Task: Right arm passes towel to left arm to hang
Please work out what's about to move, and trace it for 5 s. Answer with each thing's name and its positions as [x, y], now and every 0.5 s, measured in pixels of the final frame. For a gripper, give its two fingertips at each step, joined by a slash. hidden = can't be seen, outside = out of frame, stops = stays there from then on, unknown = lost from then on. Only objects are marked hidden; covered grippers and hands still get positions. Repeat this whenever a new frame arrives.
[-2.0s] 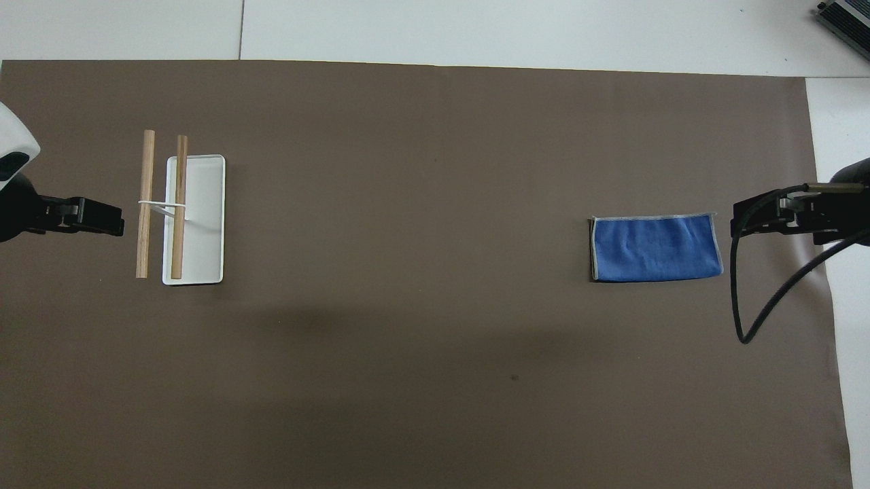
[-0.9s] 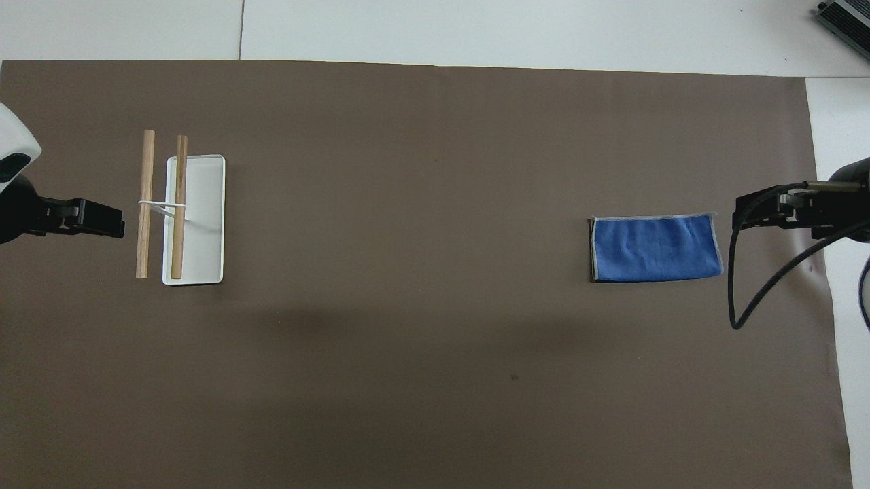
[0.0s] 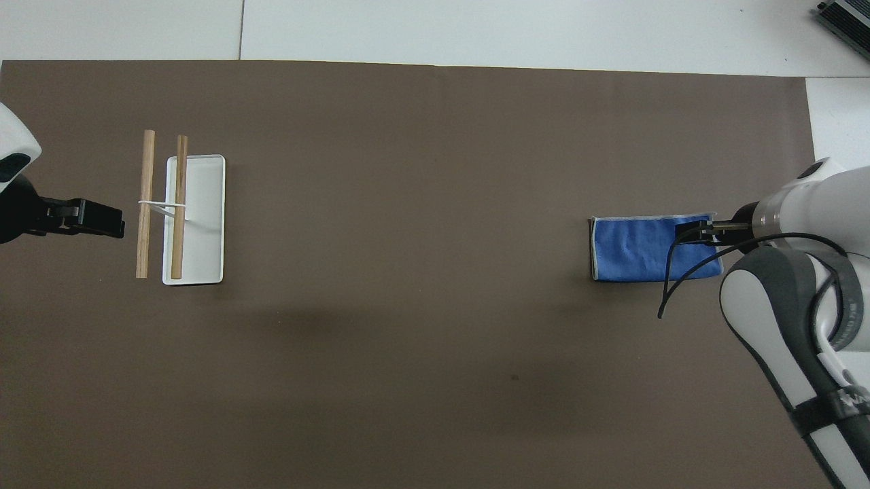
blue towel: [657, 249] [657, 249] [657, 249] [657, 249] [657, 248] [657, 247] [657, 247] [642, 240] [607, 236] [543, 232] [515, 227]
robot's left gripper: [118, 228]/[45, 227] [118, 228]/[45, 227] [118, 228]/[45, 227] [118, 228]/[45, 227] [118, 228]/[45, 227] [118, 228]/[46, 227] [118, 228]/[46, 227] [119, 228]/[46, 227] [119, 229]/[47, 227] [125, 229]/[53, 227] [161, 208]/[96, 220]
robot's right gripper: [735, 240]/[680, 237] [715, 240]/[665, 238] [688, 238]/[640, 238] [678, 245]/[632, 246] [675, 247]/[630, 248] [665, 245]/[638, 246] [655, 245]/[647, 245] [651, 236]/[643, 236] [617, 234]/[610, 232] [557, 231]/[551, 229] [528, 226]/[521, 224]

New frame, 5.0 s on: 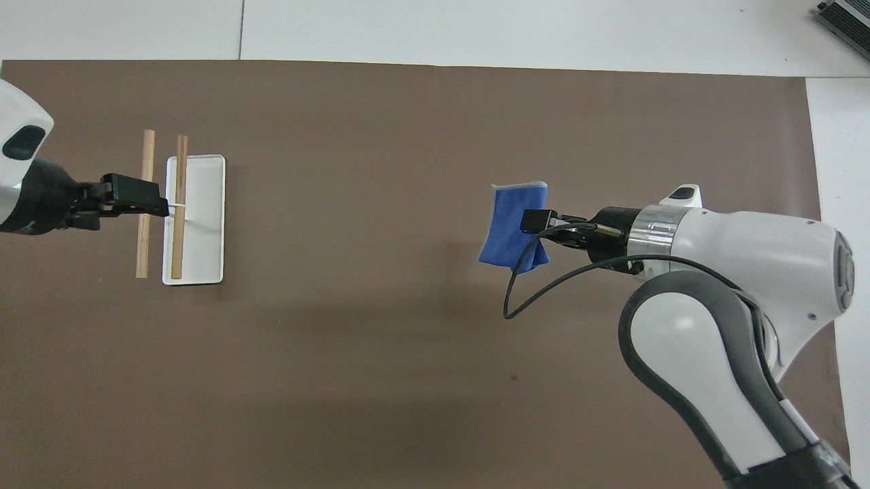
blue towel: [514, 227] [480, 224] [448, 229] [430, 232] [416, 241] stops
robot's left gripper: [163, 207]/[99, 220] [246, 176]/[197, 212] [299, 185]/[252, 228] [359, 222]/[326, 275] [360, 212]/[355, 274] [376, 232]/[376, 294] [391, 243]/[395, 305] [377, 214]/[390, 276] [367, 193]/[383, 251] [377, 200]/[384, 246] [402, 220]/[398, 263]
robot's right gripper: [527, 227]/[520, 224] [492, 223]/[486, 221] [458, 230]/[452, 227] [442, 230]/[436, 227] [426, 240]/[420, 237] stops

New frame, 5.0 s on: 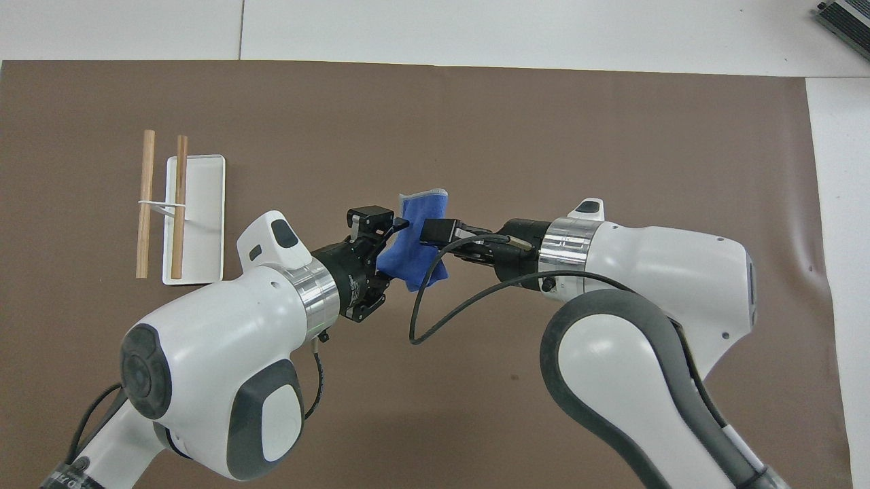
blue towel: [416, 242] [421, 242] [421, 242] [402, 268] [385, 263] [288, 218] [203, 217] [172, 200] [150, 205] [153, 208] [161, 211]
robot's left gripper: [403, 220]/[398, 264] [407, 239]/[402, 258] [401, 241]/[396, 252] [390, 242]/[389, 244] [378, 234]/[377, 236] [268, 187]/[267, 189] [159, 183]/[159, 185] [100, 185]/[100, 186] [67, 188]/[67, 190] [77, 198]/[78, 200] [95, 219]/[95, 221]
robot's right gripper: [425, 238]/[418, 235] [425, 238]/[418, 235] [425, 238]/[418, 235] [444, 242]/[413, 230] [465, 240]/[424, 226] [545, 233]/[503, 222] [654, 235]/[600, 235] [694, 223]/[629, 220] [716, 220]/[646, 213] [738, 206]/[663, 194] [734, 202]/[661, 190]

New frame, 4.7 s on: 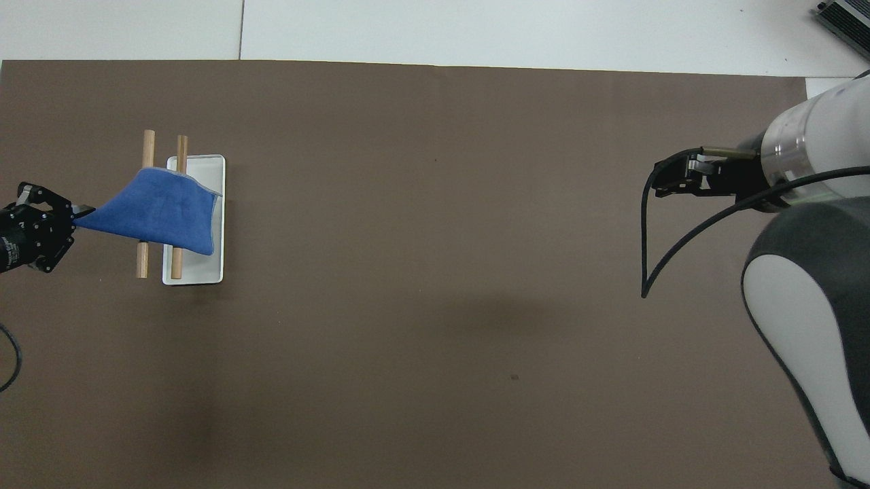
blue towel: [156, 209] [163, 212] [168, 217] [172, 219] stops
robot's left gripper: [88, 209]/[88, 211] [101, 227]/[100, 228] [103, 238]/[103, 240] [110, 241]/[108, 246] [112, 237]/[101, 253] [91, 233]/[72, 244] [60, 213]/[34, 221] [102, 215]/[72, 217] [113, 229]/[80, 229] [122, 229]/[74, 228] [133, 228]/[58, 226]
robot's right gripper: [736, 200]/[662, 188] [735, 203]/[662, 193] [741, 202]/[668, 192] [742, 196]/[669, 186] [755, 195]/[682, 184] [789, 206]/[714, 194] [793, 225]/[717, 214] [801, 224]/[726, 216] [798, 223]/[722, 215] stops

